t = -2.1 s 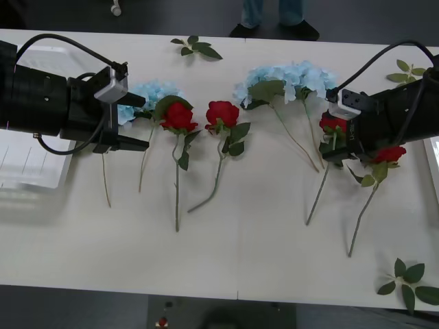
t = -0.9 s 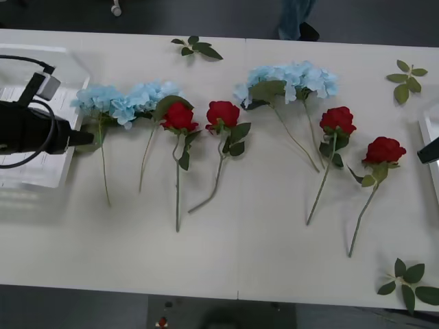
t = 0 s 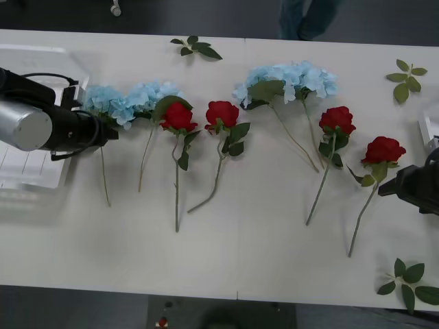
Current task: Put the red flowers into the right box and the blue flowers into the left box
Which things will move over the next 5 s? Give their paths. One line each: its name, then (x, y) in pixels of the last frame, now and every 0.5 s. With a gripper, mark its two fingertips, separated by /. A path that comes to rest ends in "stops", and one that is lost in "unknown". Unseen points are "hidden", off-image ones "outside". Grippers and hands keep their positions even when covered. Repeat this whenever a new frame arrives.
blue hydrangea flower: (101, 128) (101, 128) (101, 128) (104, 129) (108, 129) (81, 100) (12, 60) hidden (3, 104) (9, 107) (12, 110)
red rose: (376, 180) (376, 180) (376, 180) (375, 179) (373, 178) (424, 111) (438, 86) hidden hidden hidden hidden
robot's left gripper: (115, 136)/(87, 141) (110, 132)/(81, 135) (114, 149)/(85, 149) (103, 147)/(98, 147) (108, 147)/(108, 147) (84, 121)/(83, 121) outside outside outside outside (5, 103)/outside
robot's right gripper: (383, 192)/(419, 208) (359, 190)/(393, 204) (349, 194)/(383, 206) (367, 204)/(372, 205) (370, 202)/(371, 202) outside outside outside outside outside outside

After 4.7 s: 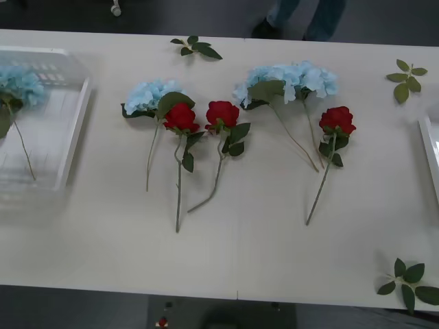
red rose: (333, 149) (333, 149) (333, 149) (333, 149) (333, 149) (333, 149) (337, 147) (359, 134) (431, 72) hidden hidden
robot's left gripper: outside (10, 110)/outside (24, 96)/outside (137, 109)/(103, 110) (157, 126)/(124, 112) (161, 132)/(127, 121) (183, 134)/(151, 125) (172, 131)/(139, 122) (160, 131)/(127, 123) (171, 136)/(139, 130) (165, 135)/(142, 130)
robot's right gripper: outside outside (352, 143)/(397, 152) (295, 168)/(335, 176) (310, 164)/(349, 174) (311, 167)/(343, 176) (324, 173)/(325, 173) (340, 163)/(341, 163) outside outside outside

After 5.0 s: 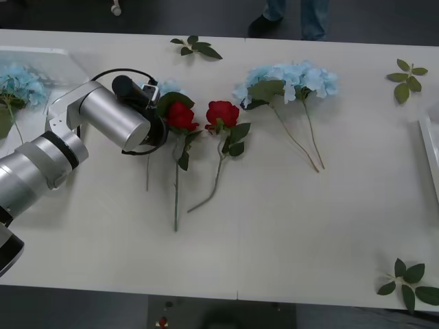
blue hydrangea flower: (157, 119) (156, 120) (145, 113) (117, 92) (39, 45) (2, 32) (2, 46) (5, 66) (14, 88) (29, 96) (45, 98)
blue hydrangea flower: (308, 99) (308, 99) (308, 99) (308, 99) (308, 99) (308, 99) (308, 99) (306, 100) (315, 86) (353, 53) (368, 37)
blue hydrangea flower: (270, 104) (270, 104) (270, 104) (270, 104) (270, 104) (270, 104) (270, 104) (269, 104) (270, 99) (274, 90) (276, 88)
robot's left gripper: (165, 135)/(142, 130) (155, 135)/(155, 135) (154, 138)/(154, 138) (124, 111)/(124, 111) (18, 75)/(17, 75) outside outside outside (20, 107)/(20, 107) (25, 107)/(9, 109) (24, 112)/outside
robot's right gripper: outside outside outside outside (387, 125)/(422, 116) (327, 134)/(360, 126) (300, 129)/(331, 124) (297, 130)/(315, 127) (305, 127)/(305, 127) (368, 74)/(368, 74) (432, 63)/(433, 63)

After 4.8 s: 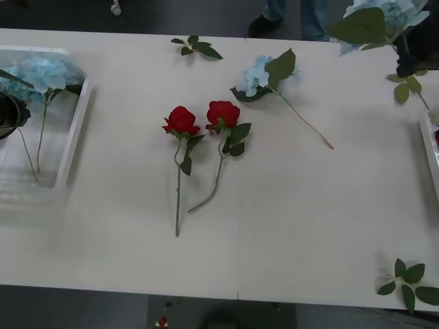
blue hydrangea flower: (385, 36) (341, 38) (296, 41) (249, 39) (191, 21) (165, 22) (162, 20) (160, 22) (161, 24) (158, 23) (100, 18)
robot's left gripper: (27, 114)/outside (20, 126)/outside (3, 85)/outside (57, 84)/(52, 72) (102, 90)/(105, 71) (141, 112)/(146, 99) (172, 126)/(173, 113) (193, 117)/(194, 112) (193, 115)/(193, 114) (192, 112)/(192, 112) (156, 92)/(156, 92)
robot's right gripper: (400, 71)/(400, 71) outside (344, 120)/(344, 120) (252, 82)/(252, 82) (180, 63)/(180, 63) (153, 72)/(154, 72) (147, 64)/(148, 64) (148, 70)/(148, 70) (147, 70)/(149, 70) (139, 72)/(172, 66) (166, 48)/(202, 42)

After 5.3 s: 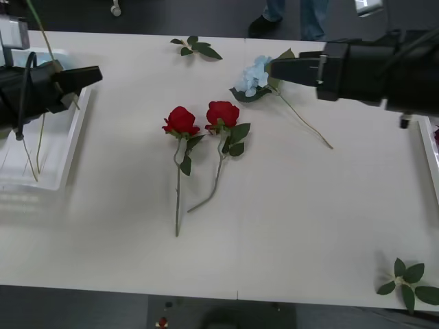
blue hydrangea flower: (33, 15) hidden hidden hidden hidden (5, 103) stops
blue hydrangea flower: (276, 88) (276, 88) (276, 88) (276, 88) (276, 88) (276, 88) (280, 80) (286, 69) (295, 58) (310, 47) (312, 38)
robot's left gripper: (105, 73)/(105, 73) (24, 77)/(24, 77) outside outside (13, 140)/(12, 140) (18, 139)/(9, 142) (27, 139)/outside (2, 122)/outside (19, 129)/outside (106, 117)/(96, 102) (158, 113)/(155, 96)
robot's right gripper: (262, 61)/(287, 55) (413, 78)/(424, 72) (342, 70)/(373, 75) (285, 97)/(319, 98) (271, 115)/(302, 104) (276, 113)/(306, 99) (275, 118)/(296, 109) (287, 117)/(288, 117) (324, 65)/(324, 64) (382, 21)/(382, 21) (306, 69)/(306, 69)

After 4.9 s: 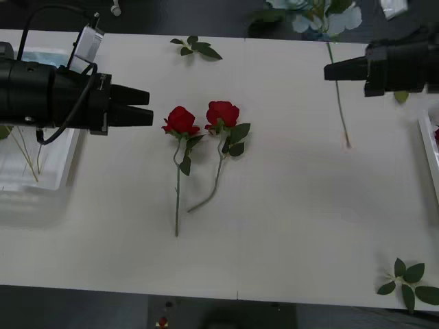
blue hydrangea flower: (322, 38) (272, 40) (222, 42) (195, 43) (189, 43) (165, 39) (126, 32) (83, 32) (33, 42) (2, 63) (2, 99)
robot's left gripper: (151, 117)/(148, 99) (190, 115)/(185, 96) (201, 110)/(195, 92) (212, 114)/(205, 94) (208, 103)/(208, 102) (208, 101)/(208, 101) (201, 97)/(201, 97) (91, 77)/(91, 77) (0, 104)/(0, 104) outside outside
robot's right gripper: (327, 70)/(327, 70) (233, 84)/(234, 84) (197, 67)/(197, 67) (179, 72)/(179, 72) (177, 72)/(177, 72) (173, 72)/(180, 72) (161, 71)/(190, 72) (200, 50)/(223, 56) (324, 67)/(330, 72) (395, 116)/(386, 82) (376, 138)/(371, 108)

